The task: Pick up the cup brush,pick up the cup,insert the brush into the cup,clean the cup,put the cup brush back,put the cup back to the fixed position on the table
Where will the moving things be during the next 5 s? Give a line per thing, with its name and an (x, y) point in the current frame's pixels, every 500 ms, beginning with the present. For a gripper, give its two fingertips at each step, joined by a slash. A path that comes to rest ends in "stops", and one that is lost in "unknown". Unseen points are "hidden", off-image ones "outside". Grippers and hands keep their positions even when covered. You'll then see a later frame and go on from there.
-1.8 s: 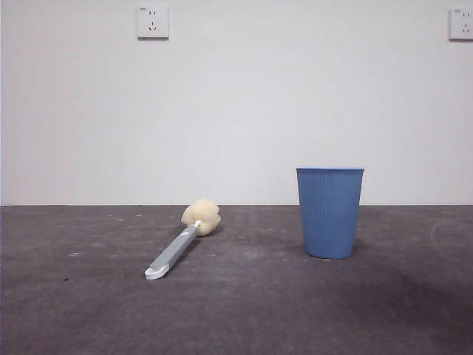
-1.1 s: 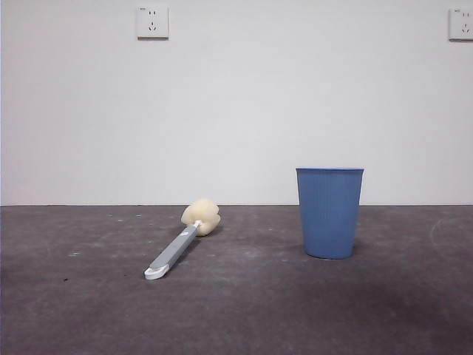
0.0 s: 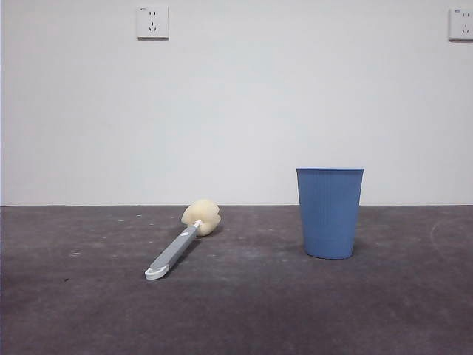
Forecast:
sponge cup brush with grey handle: (186, 237) (186, 237) (186, 237) (186, 237) (186, 237) (186, 237) (186, 237) (186, 237) (189, 237) (197, 222) (187, 153)
left gripper: outside outside outside outside (42, 148)/(103, 116) (89, 196)/(153, 184) (126, 238)/(192, 243) (124, 252)/(185, 261) (138, 262)/(177, 269) (151, 245)/(168, 252) (131, 171)/(148, 178)

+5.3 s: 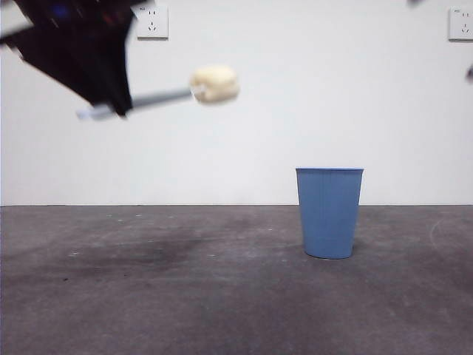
sponge cup brush with grey handle: (174, 94) (131, 47) (124, 53) (124, 54) (124, 55) (129, 68) (149, 108) (180, 116) (194, 144) (185, 159) (172, 166)
blue ribbed plastic cup: (330, 212) (330, 212) (330, 212) (330, 210) (330, 199) (342, 175) (385, 162) (380, 149) (339, 163) (328, 182) (341, 181)
left gripper: (109, 109)/(124, 115) (57, 60)/(70, 62) (49, 66)/(62, 67) (48, 67)/(61, 67) (47, 67)/(60, 68) (32, 77)/(46, 78) (3, 109)/(15, 111) (22, 118)/(38, 116) (66, 144)/(82, 140) (84, 146)/(103, 141) outside
right gripper: (411, 3)/(468, 76) (335, 167)/(404, 187) (306, 200)/(368, 208) (298, 205)/(350, 212) (302, 199)/(344, 205) (316, 181)/(356, 180) (374, 189)/(395, 157) (392, 187)/(382, 139) (362, 207)/(340, 150) (350, 227)/(322, 166) (359, 224)/(334, 166)

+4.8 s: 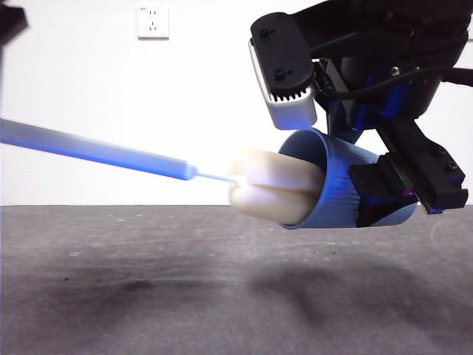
sponge cup brush with grey handle: (152, 165) (207, 168) (206, 164) (130, 107) (110, 100) (138, 147) (165, 207) (167, 231) (167, 237) stops
blue ribbed plastic cup: (343, 181) (338, 180) (336, 179) (332, 176) (332, 94) (340, 2) (352, 0) (354, 0) (354, 0) (348, 2) (328, 66)
left gripper: outside (120, 169)/(136, 163) (75, 157)/(93, 151) outside outside (80, 164)/(97, 169) (123, 228)/(143, 237) (129, 254)/(148, 262) (129, 262)/(160, 266) (127, 268)/(177, 264) (108, 225)/(158, 218)
right gripper: (360, 225)/(334, 166) (357, 224)/(334, 165) (355, 224)/(334, 164) (345, 220)/(335, 162) outside outside outside outside outside outside (290, 81)/(353, 89)

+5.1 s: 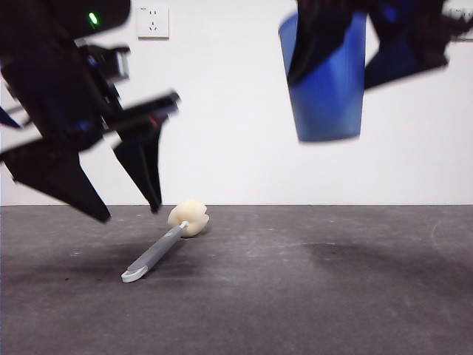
blue ribbed plastic cup: (325, 75) (324, 162) (324, 204) (320, 211) stops
left gripper: (106, 219)/(156, 212) (85, 157)/(131, 144) (80, 130)/(125, 116) (80, 130)/(125, 116) (70, 138)/(113, 124) (50, 156)/(87, 143) (64, 153)/(84, 139) (67, 148)/(77, 146) (28, 113)/(37, 112) outside outside
right gripper: (290, 81)/(353, 89) (295, 166)/(344, 169) (297, 207)/(339, 208) (292, 213)/(339, 213) (309, 191)/(374, 197) (377, 114)/(455, 148) (434, 46)/(472, 78) (458, 54)/(472, 66) stops

